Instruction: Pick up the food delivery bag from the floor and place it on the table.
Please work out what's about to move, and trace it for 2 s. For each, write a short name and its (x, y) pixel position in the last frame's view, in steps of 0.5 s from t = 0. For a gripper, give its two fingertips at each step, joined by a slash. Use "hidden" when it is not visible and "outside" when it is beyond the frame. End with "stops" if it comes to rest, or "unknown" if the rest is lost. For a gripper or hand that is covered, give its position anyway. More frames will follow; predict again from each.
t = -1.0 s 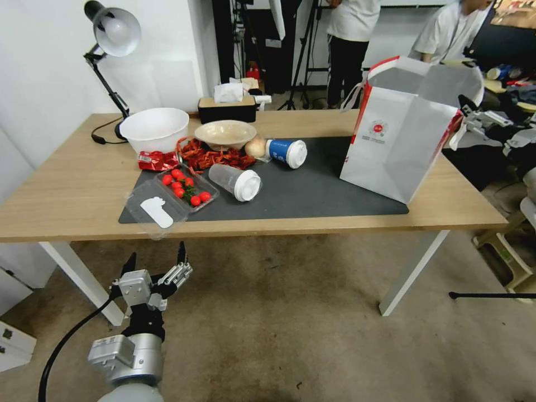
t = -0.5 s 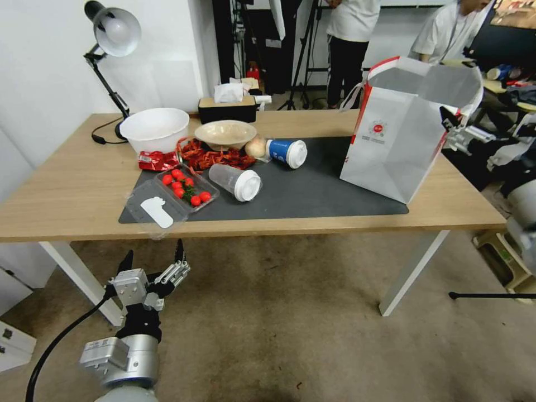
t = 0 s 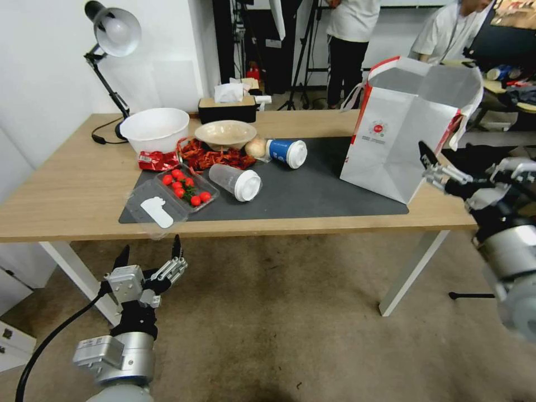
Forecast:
robot's left gripper: (130, 246)/(178, 236) (134, 245)/(182, 236) (140, 247)/(187, 239) (144, 248)/(190, 241) (144, 249)/(190, 241)
robot's right gripper: (469, 143)/(423, 141) (462, 186)/(413, 185) (460, 225)/(405, 224) (446, 227)/(391, 230) (443, 226)/(388, 231)

